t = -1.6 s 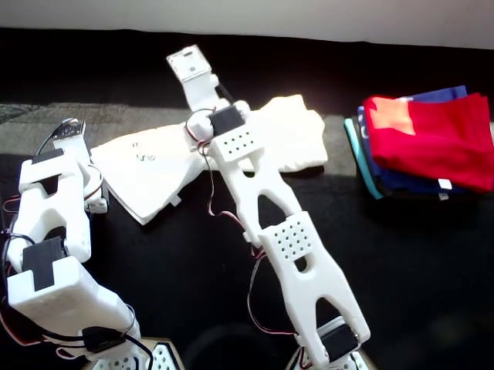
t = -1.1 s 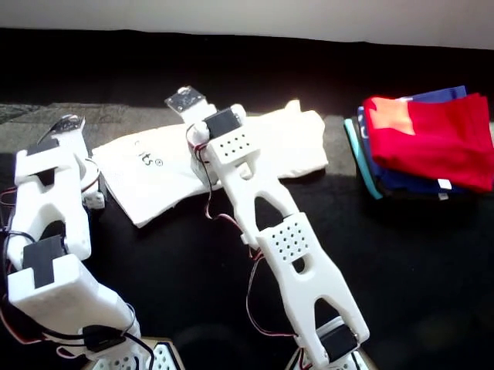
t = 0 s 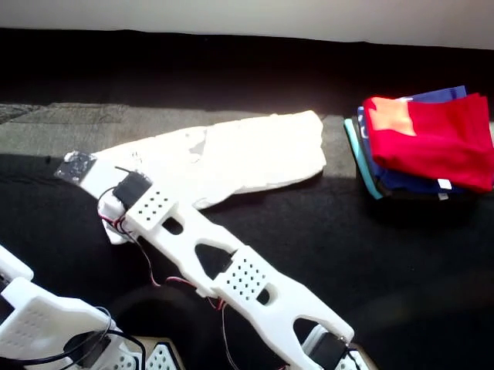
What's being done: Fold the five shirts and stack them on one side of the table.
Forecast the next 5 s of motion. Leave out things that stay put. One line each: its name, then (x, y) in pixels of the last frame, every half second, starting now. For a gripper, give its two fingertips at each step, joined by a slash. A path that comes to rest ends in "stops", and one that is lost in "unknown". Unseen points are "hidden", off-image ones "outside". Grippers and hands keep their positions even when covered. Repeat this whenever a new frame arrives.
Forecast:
right gripper: (126, 230)/(130, 225) (175, 177)/(180, 173) (221, 149)/(227, 146) (262, 158)/(268, 156) (264, 159)/(270, 157) (256, 158)/(262, 155) (249, 156)/(255, 154) (249, 143)/(255, 141) (254, 156)/(260, 154) (245, 164)/(251, 161) (226, 154)/(232, 151)

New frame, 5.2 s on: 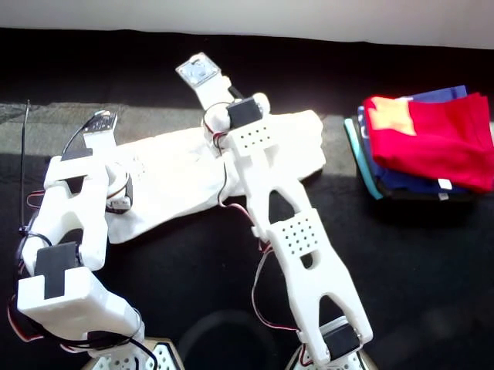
white printed T-shirt: (201, 169) (201, 169) (204, 168) (204, 168) (204, 168) (204, 168) (204, 168) (204, 168) (204, 168) (167, 175) (131, 183)
left gripper: (127, 193)/(121, 191) (127, 193)/(121, 191) (127, 193)/(121, 191) (127, 193)/(121, 191) (127, 193)/(121, 191) (112, 182)/(106, 183) (105, 192)/(71, 203) (123, 200)/(86, 214) (123, 200)/(104, 205) (73, 206)/(68, 208) (38, 207)/(33, 210)
right gripper: (218, 150)/(224, 147) (246, 162)/(253, 159) (266, 170)/(273, 168) (236, 166)/(242, 163) (235, 170)/(242, 167) (238, 137)/(244, 134) (256, 142)/(263, 139) (263, 149)/(270, 146) (263, 149)/(270, 146) (262, 151)/(269, 148) (267, 160)/(274, 158)

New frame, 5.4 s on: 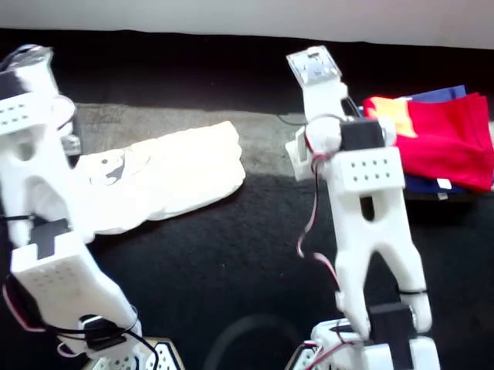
white printed T-shirt: (144, 176) (165, 172) (185, 168) (191, 167) (193, 166) (195, 166) (197, 166) stops
left gripper: (75, 163)/(69, 166) (145, 154)/(139, 154) (215, 144)/(209, 143) (237, 146)/(220, 140) (246, 149)/(217, 140) (244, 148)/(220, 140) (243, 147)/(224, 140) (240, 145)/(226, 139) (233, 136)/(221, 132) (216, 131)/(206, 128) (166, 146)/(153, 146)
right gripper: (305, 170)/(312, 169) (311, 217)/(318, 216) (317, 264)/(324, 263) (318, 274)/(325, 273) (318, 274)/(325, 273) (318, 274)/(325, 273) (318, 274)/(325, 273) (318, 274)/(325, 273) (318, 274)/(325, 273) (319, 266)/(326, 265) (312, 233)/(319, 231)

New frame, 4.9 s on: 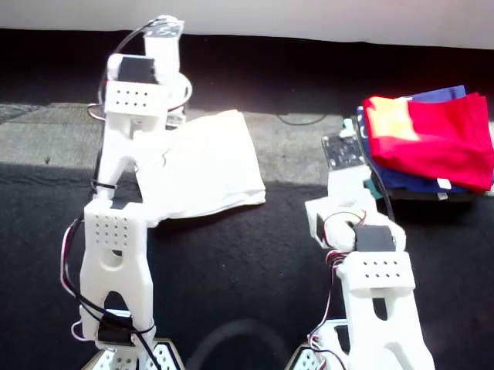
white printed T-shirt: (201, 166) (200, 166) (197, 164) (194, 163) (191, 163) (190, 163) (191, 162) (209, 154) (269, 132) (345, 112) (402, 112)
left gripper: (174, 140)/(158, 140) (145, 160)/(139, 160) (138, 162)/(131, 162) (124, 161)/(118, 162) (100, 156)/(93, 157) (83, 160)/(77, 162) (81, 170)/(75, 173) (81, 170)/(75, 173) (85, 171)/(79, 173) (98, 169)/(92, 171) (109, 167)/(103, 169)
right gripper: (323, 237)/(330, 235) (267, 213)/(275, 210) (231, 191)/(248, 185) (223, 181)/(248, 174) (204, 165)/(234, 161) (195, 158)/(223, 156) (203, 163)/(219, 161) (228, 151)/(234, 150) (274, 126)/(281, 125) (347, 117)/(354, 116) (420, 117)/(427, 116)

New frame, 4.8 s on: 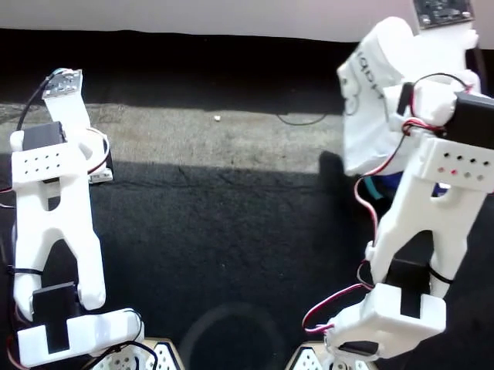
white printed T-shirt: (391, 103) (417, 127) (421, 133) (425, 138) (428, 140) stops
left gripper: (109, 167)/(103, 169) (109, 167)/(103, 169) (109, 167)/(103, 169) (109, 167)/(103, 169) (109, 167)/(103, 169) (106, 167)/(99, 169) (104, 196)/(98, 197) (115, 239)/(109, 240) (130, 256)/(124, 256) (144, 258)/(138, 258) (157, 261)/(151, 260)
right gripper: (401, 116)/(408, 116) (448, 117)/(455, 116) (462, 129)/(469, 127) (477, 136)/(483, 136) (482, 140)/(489, 139) (475, 133)/(491, 133) (465, 122)/(486, 124) (410, 182)/(425, 184) (364, 242)/(375, 244) (345, 271)/(354, 272) (326, 299)/(333, 301)

